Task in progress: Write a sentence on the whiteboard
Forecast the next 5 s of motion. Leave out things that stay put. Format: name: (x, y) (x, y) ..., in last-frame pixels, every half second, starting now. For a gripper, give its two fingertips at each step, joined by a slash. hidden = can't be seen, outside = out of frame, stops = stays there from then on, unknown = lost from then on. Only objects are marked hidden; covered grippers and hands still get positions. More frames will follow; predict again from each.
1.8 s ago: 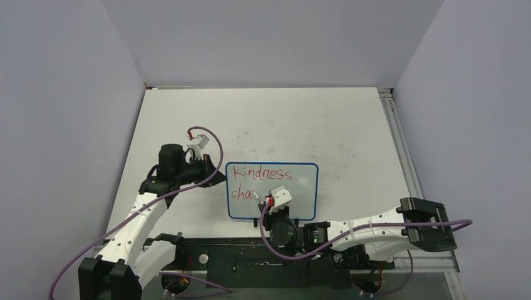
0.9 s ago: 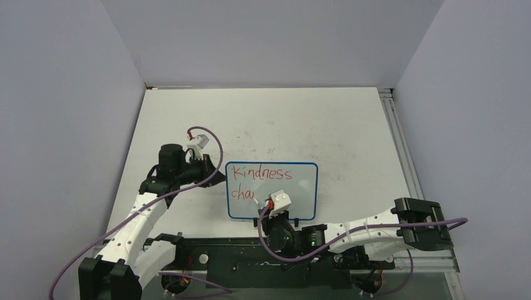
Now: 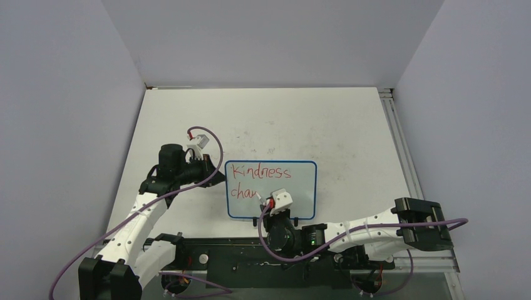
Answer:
red marker pen with white barrel: (262, 201) (264, 200) (265, 204) (266, 205) (270, 202) (271, 200) (271, 197) (268, 199) (269, 204) stops
robot's right gripper: (262, 204)/(266, 202) (264, 204)/(268, 202) (265, 207)/(269, 206) (266, 210)/(269, 209) (270, 206)/(274, 205) (271, 204)/(275, 202) (270, 201)/(274, 200) (267, 203)/(271, 201) (270, 208)/(273, 206) (273, 204)/(277, 202) (273, 204)/(277, 202)

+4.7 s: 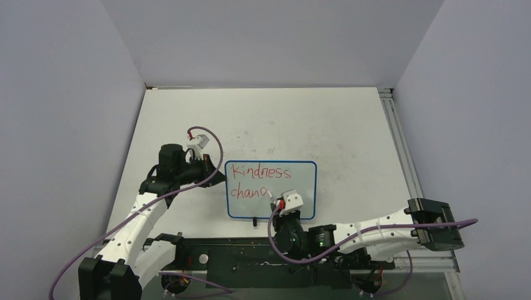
red marker pen with white barrel: (273, 201) (272, 207) (269, 213) (266, 210) (271, 205) (276, 203) stops
robot's right gripper: (273, 203)/(277, 201) (273, 208)/(277, 207) (270, 218)/(274, 216) (264, 214)/(268, 212) (271, 208)/(275, 206) (276, 208)/(280, 206) (278, 206)/(282, 205) (280, 207)/(284, 206) (282, 205)/(286, 204) (281, 201)/(285, 200) (276, 203)/(280, 202)

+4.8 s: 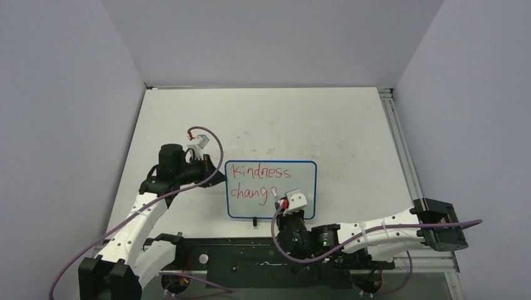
red marker pen with white barrel: (277, 198) (277, 204) (280, 206) (285, 203) (290, 197) (289, 196) (289, 197) (287, 199) (286, 201) (289, 207) (287, 210)
robot's right gripper: (277, 202)/(281, 201) (277, 209)/(281, 208) (281, 211)/(285, 209) (284, 206)/(288, 205) (290, 200)/(294, 199) (288, 200)/(292, 199) (288, 202)/(292, 201) (287, 203)/(291, 202) (286, 206)/(290, 205) (291, 211)/(294, 210) (289, 214)/(293, 212)

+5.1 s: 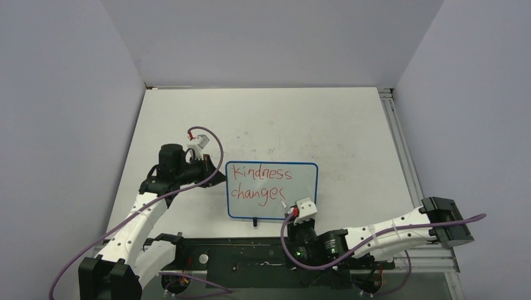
red marker pen with white barrel: (287, 211) (285, 209) (291, 203) (290, 206) (290, 207) (289, 207) (288, 207) (284, 208) (284, 203) (295, 199) (299, 197)
robot's right gripper: (287, 214)/(291, 212) (283, 214)/(287, 212) (291, 206)/(295, 205) (290, 211)/(294, 210) (290, 213)/(294, 211) (290, 211)/(294, 210) (289, 213)/(293, 211) (284, 213)/(288, 212) (283, 207)/(287, 206) (295, 204)/(300, 202) (300, 201)/(304, 200)

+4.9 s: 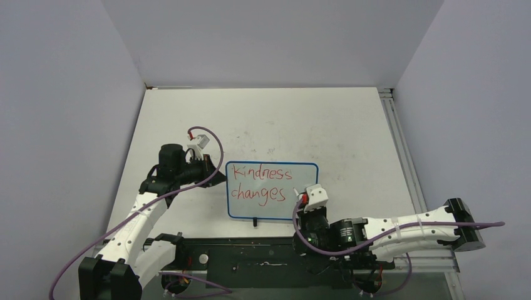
robot's right gripper: (299, 202)/(303, 201) (299, 202)/(303, 200) (298, 208)/(302, 207) (300, 215)/(304, 213) (300, 210)/(304, 208) (301, 208)/(305, 207) (302, 208)/(306, 207) (300, 211)/(304, 210) (300, 210)/(304, 209) (301, 205)/(305, 204) (301, 203)/(305, 202)

